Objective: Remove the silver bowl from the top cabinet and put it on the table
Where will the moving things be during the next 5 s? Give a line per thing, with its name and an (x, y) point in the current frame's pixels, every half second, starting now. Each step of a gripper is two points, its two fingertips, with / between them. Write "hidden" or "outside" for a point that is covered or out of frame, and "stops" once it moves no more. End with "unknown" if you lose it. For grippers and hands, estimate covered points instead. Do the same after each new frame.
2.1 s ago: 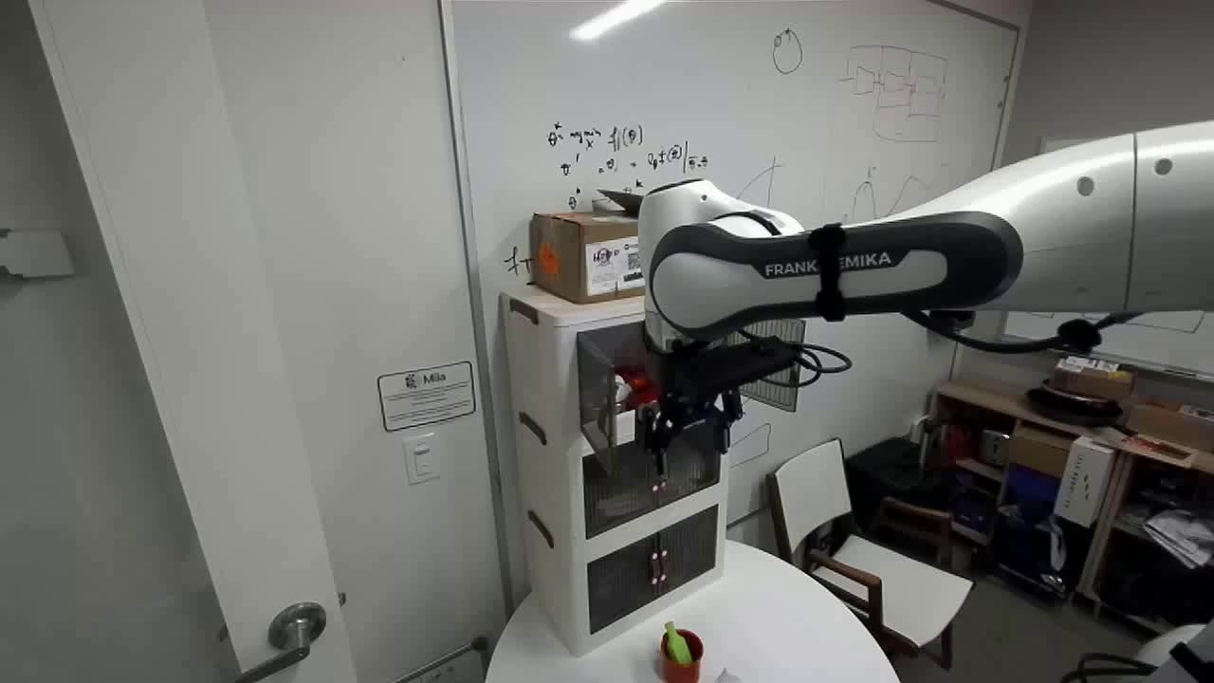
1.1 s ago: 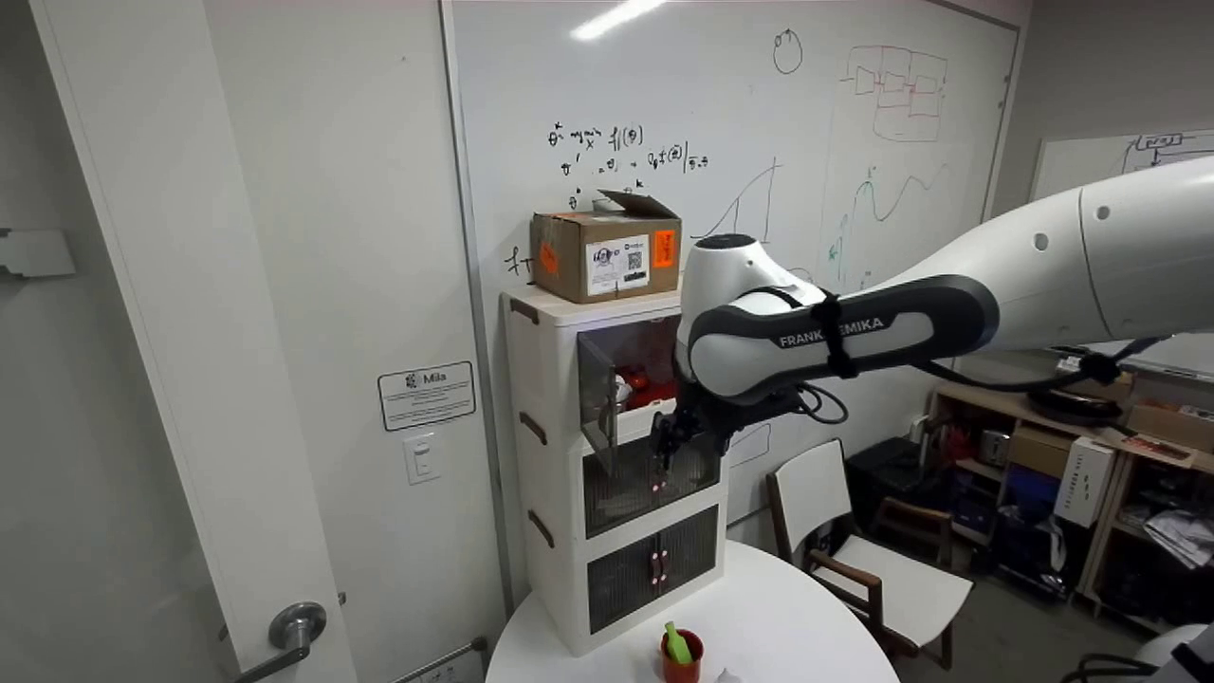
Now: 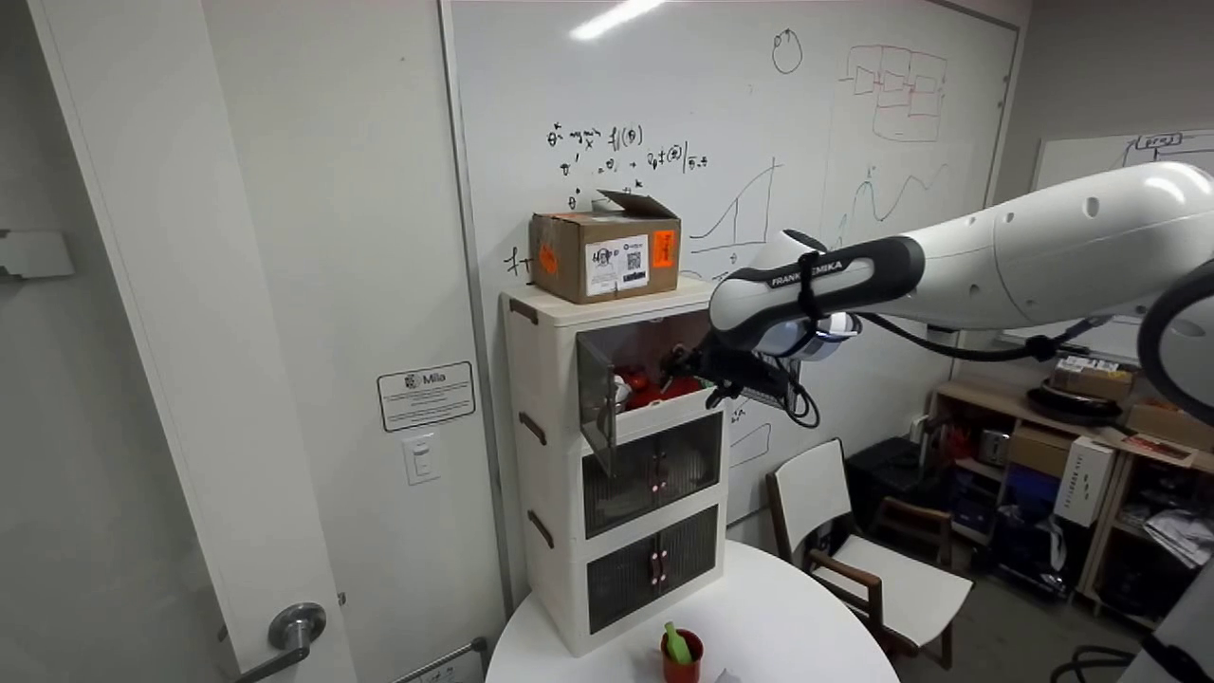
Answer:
gripper: (706, 405)/(663, 390) (687, 399)/(646, 382) (683, 398)/(644, 376) (673, 395)/(642, 367) (662, 397)/(633, 369) (646, 394)/(618, 368) (630, 399)/(603, 373) (624, 403)/(597, 378) (620, 402)/(607, 390) (620, 401)/(617, 398) (619, 400)/(616, 398)

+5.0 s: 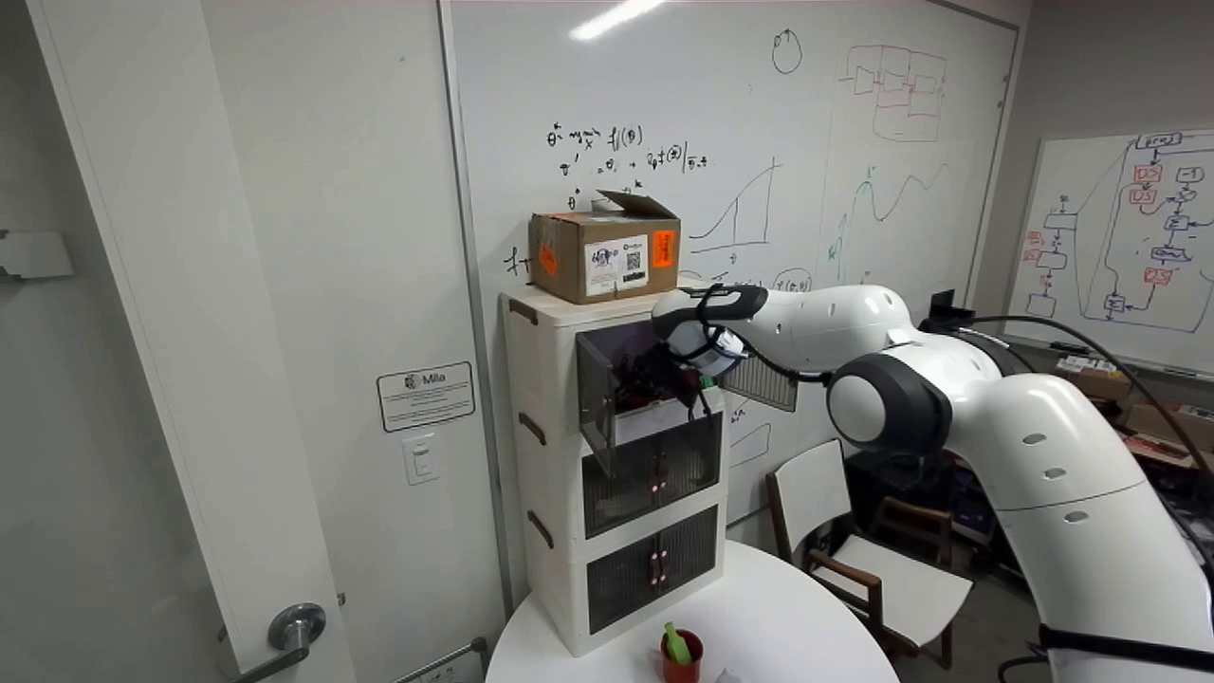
silver bowl with eggs: (599, 393) (603, 387) (612, 384) (631, 386) (649, 388) (660, 404) (665, 464) (665, 517) (684, 545) (721, 583) (746, 621)
gripper: (619, 400)/(616, 398) (622, 393)/(619, 390) (641, 381)/(638, 378) (663, 382)/(661, 379) (691, 392)/(688, 388) (702, 417)/(699, 413) (706, 478)/(703, 474) (706, 536)/(703, 532) (725, 558)/(722, 554) (755, 595)/(753, 591) (780, 639)/(777, 635)

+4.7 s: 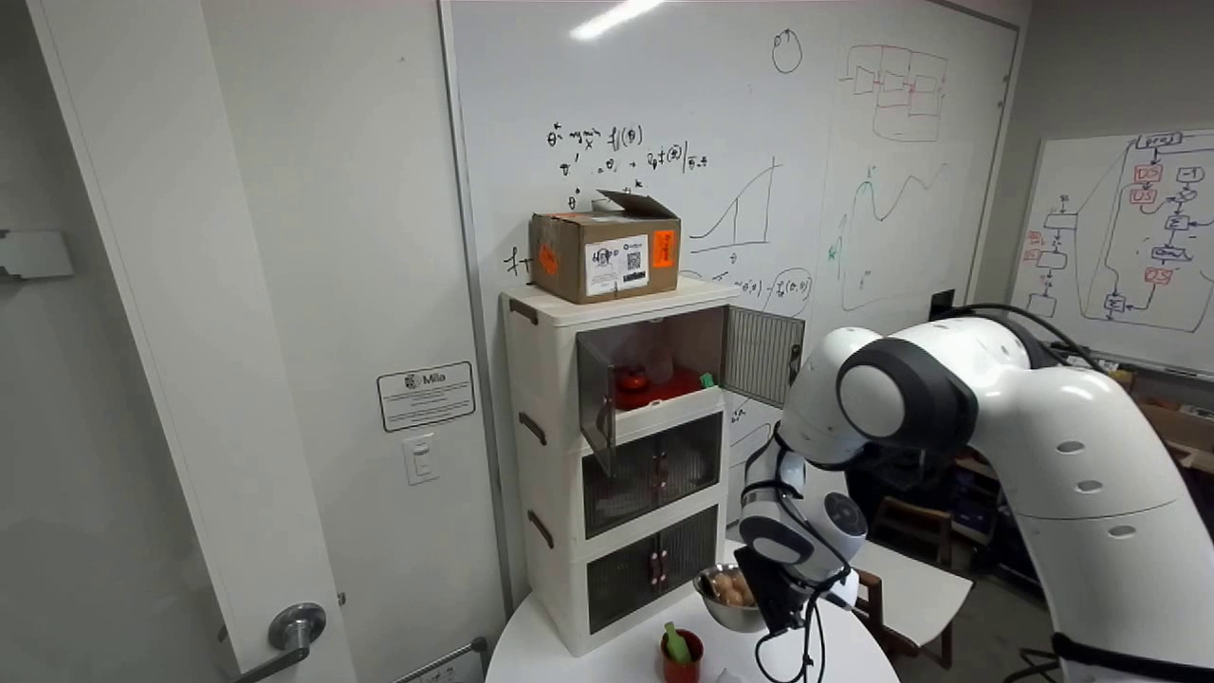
silver bowl with eggs: (734, 598) (752, 630) (759, 630) (746, 609) (725, 609) stops
gripper: (767, 614)/(765, 609) (786, 645)/(783, 640) (791, 644)/(789, 640) (776, 618)/(775, 613) (751, 623)/(749, 619) (745, 628)/(741, 619) (743, 635)/(730, 605) (737, 596)/(712, 561) (710, 545)/(674, 517) (706, 512)/(658, 493) (753, 475)/(696, 475)

